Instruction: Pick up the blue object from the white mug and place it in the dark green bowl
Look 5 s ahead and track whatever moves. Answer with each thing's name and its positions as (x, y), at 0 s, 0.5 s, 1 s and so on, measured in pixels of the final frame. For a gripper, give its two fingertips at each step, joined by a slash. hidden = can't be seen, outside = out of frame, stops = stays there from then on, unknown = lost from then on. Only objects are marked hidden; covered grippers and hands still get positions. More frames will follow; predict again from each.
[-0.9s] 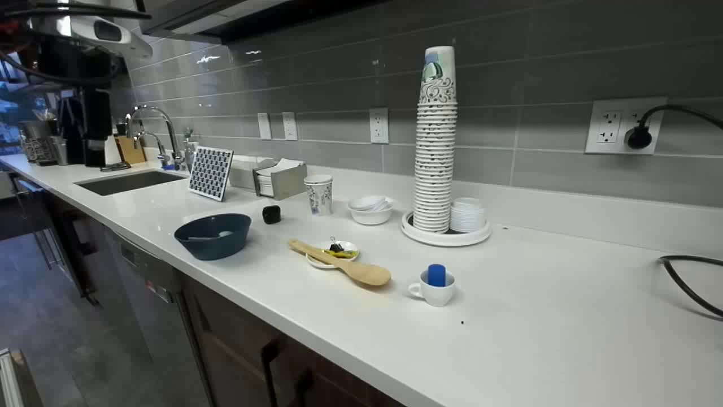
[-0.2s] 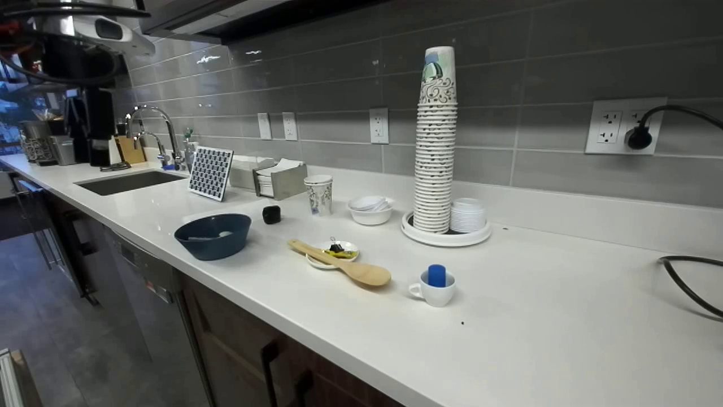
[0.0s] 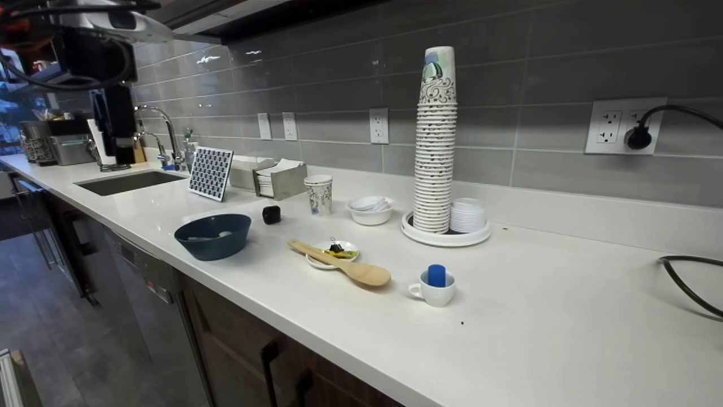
gripper: (127, 162)/(118, 155) (227, 160)/(224, 141) (241, 160)/(237, 142) (256, 159)/(249, 142) (350, 190)/(328, 173) (395, 228)/(366, 206) (423, 246)/(388, 225) (442, 269)/(407, 248) (449, 275)/(423, 259) (455, 281)/(431, 266) (448, 281)/(426, 266)

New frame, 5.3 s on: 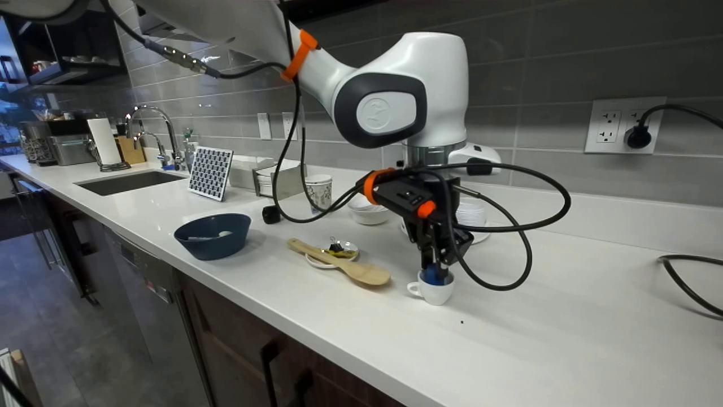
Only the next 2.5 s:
blue cylinder: (435, 280) (426, 263) (398, 223) (309, 192) (237, 192) (210, 192)
gripper: (442, 279)/(428, 270) (446, 270)/(433, 262) (407, 220)/(393, 213) (316, 188)/(305, 181) (243, 192)/(232, 185) (211, 192)/(198, 184)

